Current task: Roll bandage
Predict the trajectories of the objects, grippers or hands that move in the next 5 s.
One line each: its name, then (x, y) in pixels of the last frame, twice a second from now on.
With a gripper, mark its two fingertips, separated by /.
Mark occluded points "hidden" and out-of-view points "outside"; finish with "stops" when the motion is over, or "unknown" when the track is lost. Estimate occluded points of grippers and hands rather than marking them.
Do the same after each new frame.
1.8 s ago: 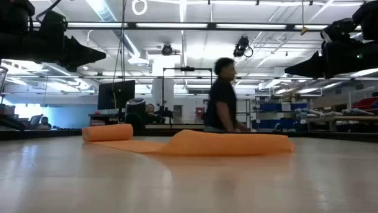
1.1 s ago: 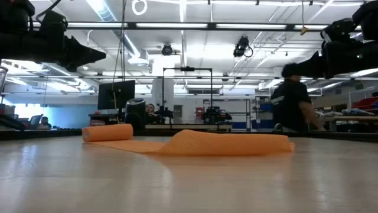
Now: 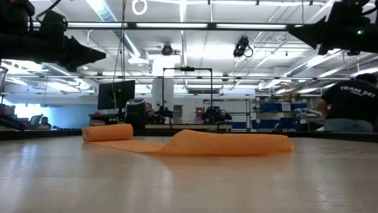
robot's right gripper: (288, 30)/(288, 31) (285, 34)/(285, 35) (277, 51)/(276, 53) (274, 58)/(274, 59) (267, 63)/(267, 65) (264, 64)/(264, 66) (246, 56)/(245, 58) (225, 59)/(225, 61) (226, 78)/(224, 85) (266, 128)/(267, 132) (274, 149)/(275, 149)

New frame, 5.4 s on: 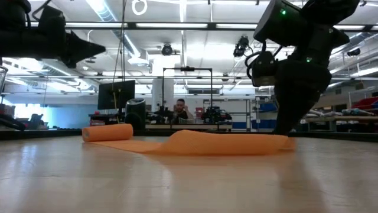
orange bandage: (189, 143) (203, 140) (230, 150) (224, 157) (224, 157) (224, 157) (224, 157) (224, 157) (225, 157) (225, 157) (228, 157)
robot's left gripper: (105, 48)/(105, 48) (101, 27)/(101, 27) (101, 27)/(101, 26) (102, 33)/(100, 29) (104, 75)/(101, 71) (100, 112)/(100, 112) (99, 102)/(96, 99) (84, 118)/(91, 110) (78, 135)/(86, 127) (89, 133)/(96, 125) (94, 129)/(101, 120)
robot's right gripper: (277, 141)/(277, 141) (270, 102)/(270, 102) (330, 85)/(326, 87) (314, 55)/(295, 76) (283, 68)/(270, 82) (266, 76)/(258, 84) (267, 78)/(259, 86) (274, 84)/(266, 91) (275, 85)/(266, 91) (268, 87)/(260, 92) (264, 88)/(257, 92)

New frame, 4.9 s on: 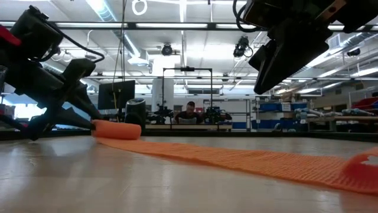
robot's left gripper: (94, 128)/(101, 119) (101, 127)/(107, 118) (101, 128)/(106, 120) (100, 129)/(106, 121) (99, 130)/(105, 123) (95, 135)/(101, 128) (99, 131)/(104, 124) (101, 128)/(107, 120) (101, 128)/(107, 120) (98, 132)/(104, 124) (96, 134)/(103, 126)
robot's right gripper: (264, 88)/(257, 93) (258, 89)/(252, 93) (254, 88)/(248, 92) (204, 73)/(204, 76) (178, 80)/(179, 81) (149, 123)/(149, 123) (143, 125)/(144, 126) stops

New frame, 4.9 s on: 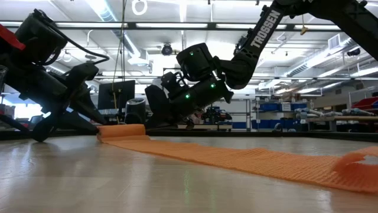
orange bandage: (229, 157) (227, 157) (217, 156) (217, 156) (218, 155) (219, 155) (214, 152) (192, 134) (184, 102) (177, 70) (175, 65)
robot's left gripper: (96, 134)/(103, 126) (100, 134)/(107, 127) (104, 134)/(110, 127) (105, 133)/(112, 126) (120, 113)/(122, 109) (115, 121)/(117, 118) (121, 119)/(121, 119) (147, 75)/(147, 75) (167, 35)/(167, 35) outside outside
robot's right gripper: (142, 127)/(143, 127) (142, 124)/(142, 124) (143, 128)/(143, 128) (142, 126)/(142, 126) (143, 128)/(144, 128) (130, 109)/(131, 110) (132, 105)/(132, 105) (188, 81)/(188, 82) (230, 95)/(229, 96) (236, 124)/(235, 124) (191, 124)/(191, 124)

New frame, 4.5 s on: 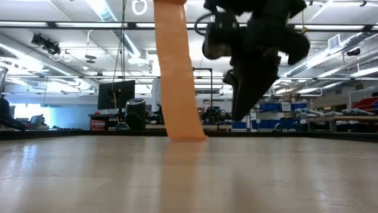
orange bandage: (177, 70) (175, 65) (172, 60) (167, 56) (174, 57) (174, 56) (176, 54) (180, 51) (187, 50) (182, 46) (166, 31)
robot's right gripper: (236, 124)/(235, 124) (191, 124)/(191, 124) (190, 122)/(191, 121) (237, 148)/(236, 147) (225, 119)/(224, 121) (202, 84)/(202, 88) (204, 88)/(208, 94) (190, 86)/(192, 95) (190, 89)/(189, 98) (184, 89)/(184, 89) (186, 61)/(185, 61)

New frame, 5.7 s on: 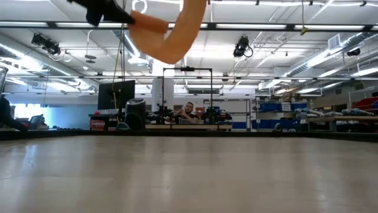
orange bandage: (171, 36) (167, 40) (171, 44) (182, 36) (191, 33) (197, 22) (199, 9) (194, 32) (187, 69) (187, 56) (179, 37)
robot's left gripper: (135, 24)/(135, 24) (134, 58)/(134, 58) (142, 72)/(142, 73) (155, 57)/(155, 57) (163, 42)/(162, 42) (166, 29)/(166, 29) outside outside outside outside outside
robot's right gripper: outside outside outside outside outside outside (195, 9)/(196, 10) (191, 14)/(197, 20) (209, 13)/(212, 18) (215, 28)/(212, 38) (216, 8)/(211, 28)

